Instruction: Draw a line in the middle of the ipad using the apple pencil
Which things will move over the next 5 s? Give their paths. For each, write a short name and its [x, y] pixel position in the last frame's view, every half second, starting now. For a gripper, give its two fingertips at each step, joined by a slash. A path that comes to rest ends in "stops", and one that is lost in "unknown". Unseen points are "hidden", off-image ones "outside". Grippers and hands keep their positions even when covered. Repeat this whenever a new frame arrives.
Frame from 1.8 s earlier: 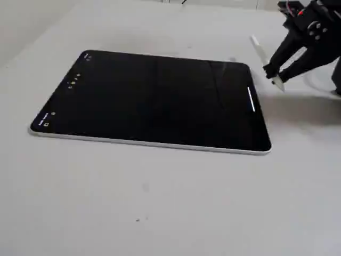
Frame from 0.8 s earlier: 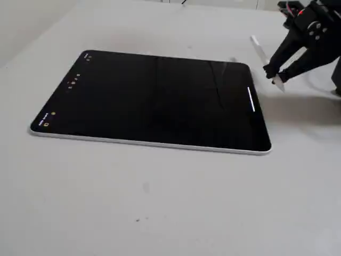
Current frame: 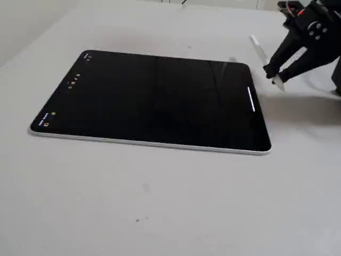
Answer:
white Apple Pencil: [267, 63] [241, 34] [195, 32] [152, 31] [128, 33] [123, 37] [119, 40] [122, 42] [133, 45] [150, 46] [167, 46]
black robot gripper: [267, 71]/[275, 81] [244, 41]/[244, 49] [198, 40]/[196, 47] [156, 41]/[151, 47] [132, 45]/[126, 52] [127, 51]/[121, 59] [124, 56]/[119, 64] [127, 58]/[122, 67] [137, 60]/[132, 69] [154, 61]/[149, 70] [171, 62]/[166, 71]

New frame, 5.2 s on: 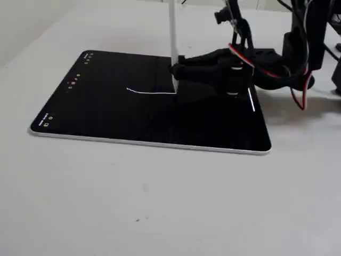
white Apple Pencil: [174, 46] [174, 46] [174, 46] [173, 46] [169, 28] [186, 7] [226, 3] [251, 19] [251, 45] [252, 52] [253, 55]
black robot gripper: [177, 62]/[172, 71] [177, 62]/[172, 71] [177, 62]/[172, 71] [177, 62]/[172, 71] [172, 35]/[167, 41] outside [222, 2]/[226, 11] [250, 23]/[254, 33] [252, 52]/[258, 63] [252, 60]/[259, 70] [253, 63]/[259, 73]

